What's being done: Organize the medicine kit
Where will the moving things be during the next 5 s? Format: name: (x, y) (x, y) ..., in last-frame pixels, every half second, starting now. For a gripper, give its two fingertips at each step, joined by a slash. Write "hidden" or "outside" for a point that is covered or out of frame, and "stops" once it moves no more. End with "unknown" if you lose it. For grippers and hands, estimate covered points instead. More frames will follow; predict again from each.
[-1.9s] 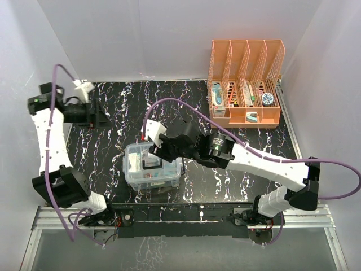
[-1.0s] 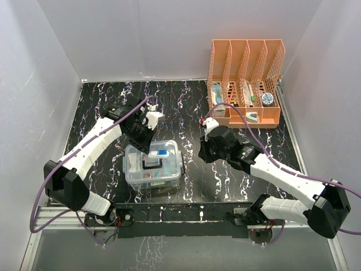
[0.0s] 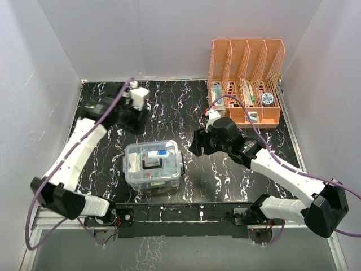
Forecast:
clear plastic medicine box: (153, 165) (153, 165) (153, 165) (152, 165) (152, 165) (152, 165) (152, 165) (151, 164) (151, 163) (151, 147) (152, 143)
robot's left gripper: (133, 125)/(144, 131) (114, 141)/(127, 143) (120, 145)/(129, 146) (124, 148)/(130, 148) (126, 148)/(127, 148) (128, 142)/(129, 142) (120, 107)/(128, 109) (91, 107)/(99, 106) (90, 110)/(98, 108) (89, 113)/(96, 111) (102, 106)/(114, 108)
robot's right gripper: (189, 149)/(200, 145) (181, 155)/(190, 151) (178, 157)/(187, 154) (175, 156)/(181, 154) (177, 153)/(179, 153) (177, 150)/(179, 149) (181, 129)/(186, 126) (153, 187)/(156, 180) (148, 194)/(151, 189) (149, 174)/(152, 169) (145, 159)/(157, 146)

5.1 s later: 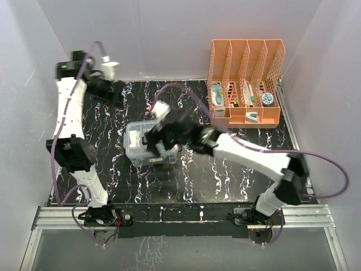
robot's left gripper: (112, 104)/(125, 108) (151, 114)/(155, 130) (150, 120)/(152, 137) (152, 123)/(153, 141) (153, 123)/(154, 141) (155, 124)/(156, 142) stops
robot's right gripper: (148, 148)/(163, 135) (196, 127)/(213, 123) (194, 138)/(198, 138) (190, 140)/(194, 140) (188, 144)/(191, 144) (185, 140)/(188, 141) (182, 139)/(184, 140) (180, 141)/(182, 142) (180, 141)/(183, 142) (180, 137)/(182, 138) (180, 135)/(183, 136)

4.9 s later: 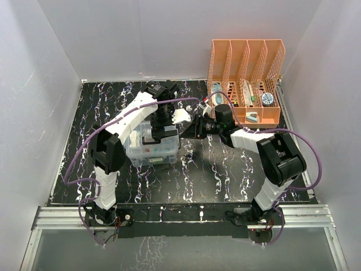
robot's left gripper: (157, 124)/(159, 141) (157, 124)/(159, 141) (159, 121)/(163, 138) (119, 91)/(133, 103) (82, 121)/(98, 130) (87, 131)/(101, 140) (92, 135)/(104, 142) (94, 137)/(105, 145) (105, 145)/(114, 148) (114, 146)/(115, 146) (132, 150)/(132, 150)
robot's right gripper: (180, 135)/(183, 136) (177, 137)/(180, 138) (182, 136)/(187, 136) (182, 103)/(189, 102) (155, 138)/(160, 120) (151, 148)/(148, 128) (144, 148)/(139, 130) (138, 149)/(132, 132) (139, 149)/(134, 132) (141, 148)/(137, 131) (143, 147)/(140, 130)

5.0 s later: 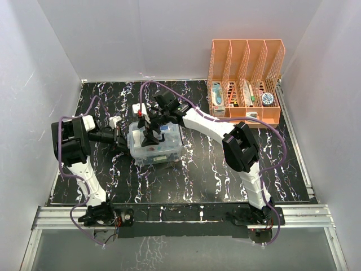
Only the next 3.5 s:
robot's left gripper: (133, 150)/(133, 150) (132, 145)/(132, 145) (130, 141)/(130, 141) (127, 140)/(127, 139) (134, 137)/(134, 137) (125, 106)/(126, 106) (108, 125)/(118, 123) (99, 129)/(117, 126)
robot's right gripper: (143, 147)/(140, 129) (143, 147)/(140, 129) (144, 147)/(142, 129) (144, 147)/(142, 129) (144, 147)/(142, 129) (146, 143)/(146, 125) (202, 107)/(217, 99) (199, 112)/(216, 105)

